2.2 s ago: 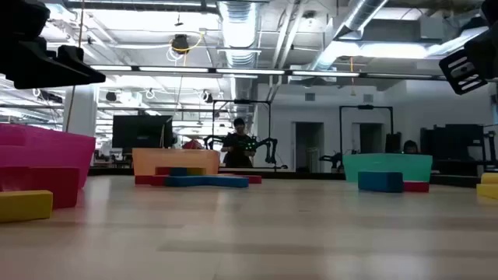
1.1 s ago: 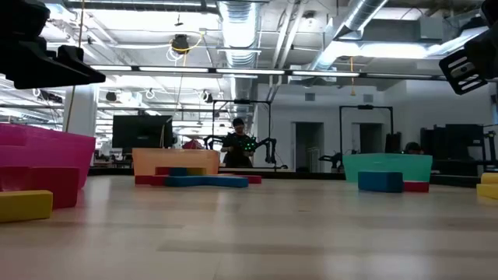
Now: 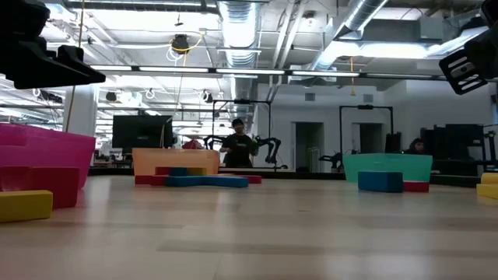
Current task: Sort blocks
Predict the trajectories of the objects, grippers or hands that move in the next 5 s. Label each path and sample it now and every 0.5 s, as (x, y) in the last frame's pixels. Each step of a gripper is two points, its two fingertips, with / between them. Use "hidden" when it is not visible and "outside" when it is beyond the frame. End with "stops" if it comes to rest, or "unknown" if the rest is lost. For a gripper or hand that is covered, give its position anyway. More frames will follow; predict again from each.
robot's right gripper: outside outside outside outside outside outside outside outside outside (381, 69)/(381, 89) (391, 145)/(401, 149)

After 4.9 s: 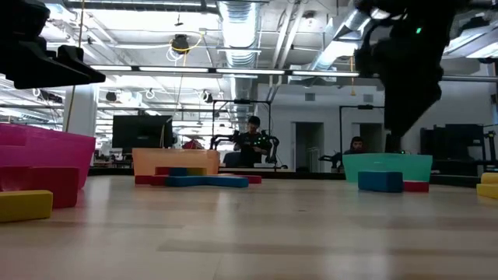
long red block: (402, 185) (402, 185) (402, 185) (402, 185) (402, 185) (401, 185) (398, 186) (396, 186) (375, 166) (327, 117) (278, 69)
thick blue block: (381, 181) (374, 181) (367, 181) (366, 180) (366, 180) (366, 180) (366, 180) (365, 180) (362, 180) (356, 180) (351, 180)
robot's left gripper: (104, 80)/(91, 83) (104, 80)/(91, 83) (104, 80)/(91, 83) (104, 80)/(91, 83) (104, 80)/(91, 83) (104, 80)/(91, 83) (104, 80)/(91, 83) (104, 80)/(91, 83) (104, 70)/(92, 84) (100, 41)/(85, 48) (101, 35)/(83, 24)
robot's right gripper: (388, 131)/(398, 138) (387, 175)/(398, 171) (381, 173)/(393, 170) (369, 153)/(377, 156) (392, 164)/(401, 163) (399, 185)/(411, 182) (396, 191)/(411, 189) (402, 196)/(413, 194) (404, 192)/(410, 192) (386, 154)/(391, 156) (301, 72)/(304, 85)

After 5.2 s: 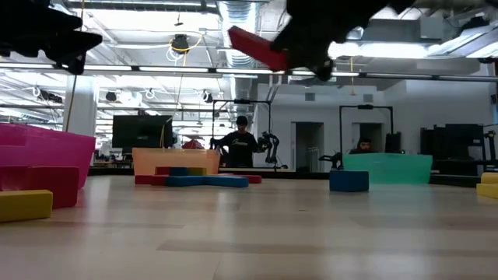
long red block: (259, 49) (132, 33) (57, 68) hidden hidden hidden hidden hidden hidden hidden hidden
robot's left gripper: (100, 38)/(83, 24) (99, 24)/(82, 7) (98, 30)/(81, 12) (97, 34)/(80, 17) (97, 34)/(80, 17) (97, 36)/(81, 18) (105, 35)/(88, 21) (125, 54)/(107, 45) (165, 119)/(155, 124) (171, 157)/(163, 163) (170, 173)/(163, 178)
robot's right gripper: (268, 47)/(269, 64) (141, 38)/(146, 58) (66, 73)/(76, 91) (44, 95)/(55, 110) (40, 87)/(55, 106) (45, 88)/(66, 113) (142, 79)/(151, 98) (236, 59)/(231, 81) (297, 74)/(284, 84) (320, 64)/(303, 73) (324, 59)/(308, 69)

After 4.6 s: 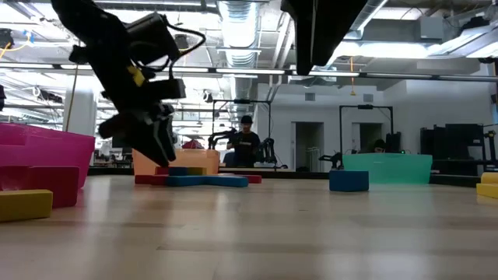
thick blue block: (179, 175) (181, 175) (182, 175) (182, 175) (185, 175) (191, 176) (190, 176) (188, 177) (178, 178) (170, 179) (167, 180)
flat blue block: (186, 181) (192, 181) (195, 181) (195, 181) (197, 181) (201, 182) (202, 182) (201, 182) (205, 182) stops
flat blue block: (225, 181) (233, 181) (237, 181) (237, 181) (238, 181) (240, 182) (241, 182) stops
flat red block: (160, 180) (158, 181) (157, 181) (157, 181) (161, 181) (172, 182) (172, 182) (170, 181) (160, 182) (154, 182) (152, 182)
robot's left gripper: (173, 161)/(167, 167) (166, 177)/(156, 180) (177, 148)/(165, 150) (173, 156)/(156, 165) (185, 165)/(162, 176) (196, 166)/(172, 178) (195, 168)/(173, 178) (179, 169)/(166, 174) (169, 171)/(153, 175) (166, 168)/(142, 176) (174, 160)/(143, 170)
robot's right gripper: (321, 62)/(305, 72) (325, 59)/(308, 69) (335, 54)/(320, 65) (356, 33)/(337, 48) (357, 13)/(341, 35) (342, 14)/(330, 37) (286, 10)/(286, 35) (241, 93)/(254, 93) (329, 176)/(322, 158) (356, 155)/(333, 144) (373, 162)/(351, 153)

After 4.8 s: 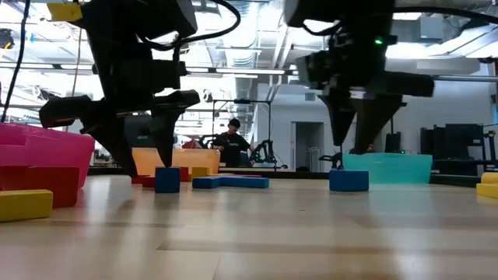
thick blue block: (349, 180) (344, 180) (337, 180) (327, 180) (306, 157) (265, 100) (256, 97) (249, 92) (243, 84) stops
robot's left gripper: (165, 167)/(134, 178) (192, 128)/(165, 135) (196, 122)/(169, 127) (207, 114)/(181, 118) (238, 95)/(228, 100) (254, 76)/(249, 71) (252, 78)/(249, 72) (246, 84)/(245, 83) (244, 90)/(239, 87) stops
robot's right gripper: (362, 154)/(340, 145) (369, 181)/(350, 170) (354, 188)/(336, 177) (341, 188)/(330, 180) (315, 157)/(310, 155) (275, 103)/(275, 104) (259, 90)/(260, 92) (258, 87)/(259, 90) (250, 79)/(252, 83) (249, 70)/(250, 75) (253, 74)/(255, 80)

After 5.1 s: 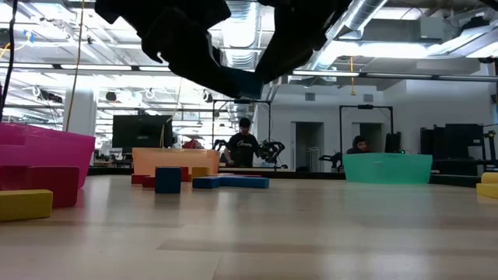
thick blue block: (240, 82) (218, 98) (196, 118) (176, 141) hidden hidden hidden hidden hidden hidden hidden
robot's left gripper: (239, 96)/(236, 95) (220, 106)/(220, 109) (176, 132)/(178, 133) (170, 143)/(172, 145) (171, 146)/(175, 149) (168, 102)/(164, 99) (76, 73)/(26, 47) outside outside outside outside
robot's right gripper: (255, 76)/(258, 83) (282, 100)/(286, 103) (299, 90)/(301, 95) (303, 79)/(306, 87) (303, 69)/(306, 79) (300, 65)/(302, 76) (300, 62)/(301, 73) (300, 60)/(301, 72) stops

